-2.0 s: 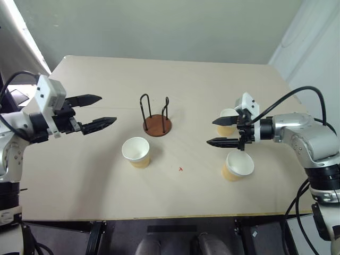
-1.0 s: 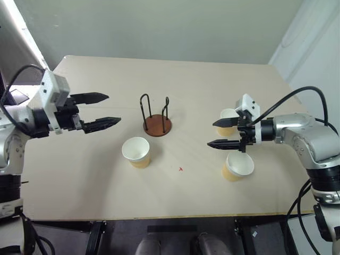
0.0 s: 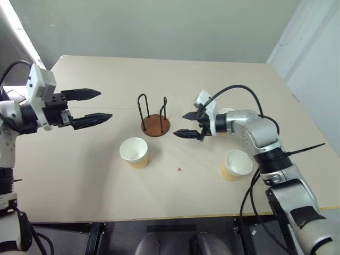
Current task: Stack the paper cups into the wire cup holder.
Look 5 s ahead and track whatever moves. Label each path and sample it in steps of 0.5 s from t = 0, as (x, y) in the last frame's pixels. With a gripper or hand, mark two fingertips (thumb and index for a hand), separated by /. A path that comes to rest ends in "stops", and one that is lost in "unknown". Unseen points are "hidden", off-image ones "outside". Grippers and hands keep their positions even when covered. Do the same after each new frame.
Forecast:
wire cup holder with wooden base: (155, 117) (155, 117) (155, 117) (156, 117) (166, 125) (176, 136) (182, 143) (188, 151) stops
left gripper: (101, 93)/(113, 115) (101, 92)/(113, 114) (103, 96)/(113, 118) (104, 97)/(113, 120) (110, 103)/(117, 126) (117, 106)/(122, 129) (120, 106)/(124, 129) (122, 106)/(126, 129) (123, 100)/(128, 123) (125, 102)/(130, 124) (124, 105)/(127, 129)
right gripper: (182, 117)/(173, 133) (167, 110)/(157, 127) (162, 108)/(154, 122) (163, 115)/(161, 117) (174, 121)/(172, 123) (186, 131)/(184, 136) (192, 137)/(188, 149) (197, 144)/(192, 161) (207, 136)/(205, 155) (219, 112)/(217, 132) (224, 114)/(225, 132)

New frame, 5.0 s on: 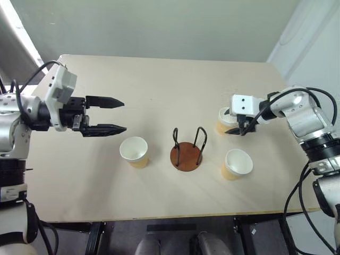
paper cup: (228, 122) (227, 121) (224, 118) (210, 118) (195, 117) (192, 127) (189, 141) (189, 144) stops
left gripper: (124, 105)/(127, 129) (125, 104)/(127, 128) (125, 102)/(128, 127) (126, 100)/(128, 124) (126, 97)/(129, 121) (126, 97)/(129, 121) (126, 97)/(129, 122) (127, 97)/(129, 122) (127, 98)/(130, 122) (129, 99)/(132, 123) (138, 111)/(136, 137)
right gripper: (224, 114)/(225, 132) (226, 119)/(225, 129) (225, 121)/(223, 126) (212, 120)/(209, 127) (199, 120)/(195, 128) (195, 122)/(193, 135) (189, 123)/(192, 145) (201, 132)/(205, 154) (223, 148)/(230, 170) (235, 161)/(243, 182) (234, 164)/(239, 179)

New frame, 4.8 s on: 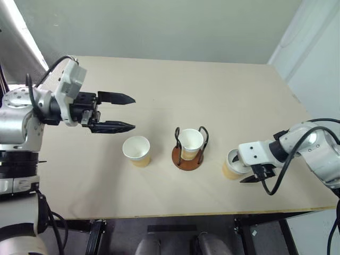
paper cup: (237, 165) (236, 162) (235, 149) (215, 118) (200, 111) (193, 128) (190, 137) (189, 141) stops
left gripper: (135, 101)/(135, 126) (143, 125)/(137, 152) (143, 126)/(137, 153) (144, 122)/(138, 149) (144, 120)/(139, 147) (144, 120)/(138, 147) (143, 120)/(138, 147) (141, 121)/(136, 148) (133, 135)/(126, 163) (134, 145)/(125, 173) (134, 153)/(124, 180)
right gripper: (232, 162)/(240, 182) (237, 167)/(237, 175) (237, 155)/(235, 160) (221, 123)/(215, 133) (207, 115)/(201, 126) (200, 131)/(196, 141) (194, 136)/(195, 146) (185, 127)/(190, 142) (184, 109)/(187, 130) (190, 105)/(191, 126) (192, 105)/(192, 126)

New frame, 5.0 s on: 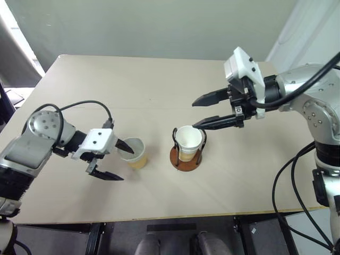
paper cup: (133, 152) (130, 151) (152, 104) (170, 103) (181, 107) (185, 114) (187, 120) (189, 127) (191, 133) (192, 138) (192, 138)
left gripper: (134, 153)/(124, 180) (129, 156)/(131, 160) (151, 110)/(155, 112) (166, 107)/(171, 110) (178, 113)/(182, 116) (182, 118)/(187, 124) (183, 123)/(188, 130) (187, 114)/(187, 128) (190, 101)/(185, 125) (171, 88)/(169, 116) (137, 91)/(145, 111)
right gripper: (192, 105)/(192, 126) (199, 108)/(198, 128) (215, 118)/(215, 138) (221, 123)/(222, 142) (221, 125)/(222, 143) (221, 125)/(221, 143) (220, 125)/(221, 144) (221, 125)/(221, 144) (221, 125)/(221, 144) (220, 125)/(220, 143) (223, 120)/(219, 134)

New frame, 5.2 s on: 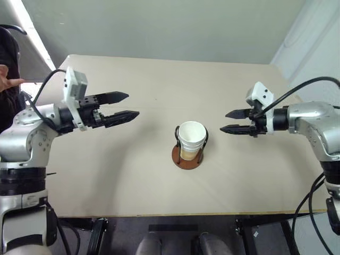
left gripper: (129, 95)/(140, 113) (129, 99)/(142, 114) (133, 105)/(144, 120) (135, 110)/(143, 125) (139, 118)/(143, 138) (137, 123)/(138, 144) stops
right gripper: (225, 116)/(220, 129) (227, 113)/(218, 124) (226, 114)/(218, 125) (224, 120)/(217, 131) (225, 131)/(225, 146) (224, 131)/(227, 147) (226, 118)/(227, 134) (226, 123)/(226, 139) (220, 141)/(221, 158) (215, 153)/(218, 169) (214, 156)/(217, 171)
hand on the right: outside outside outside outside outside outside outside (204, 96)/(198, 81) (245, 45)/(244, 22) outside outside

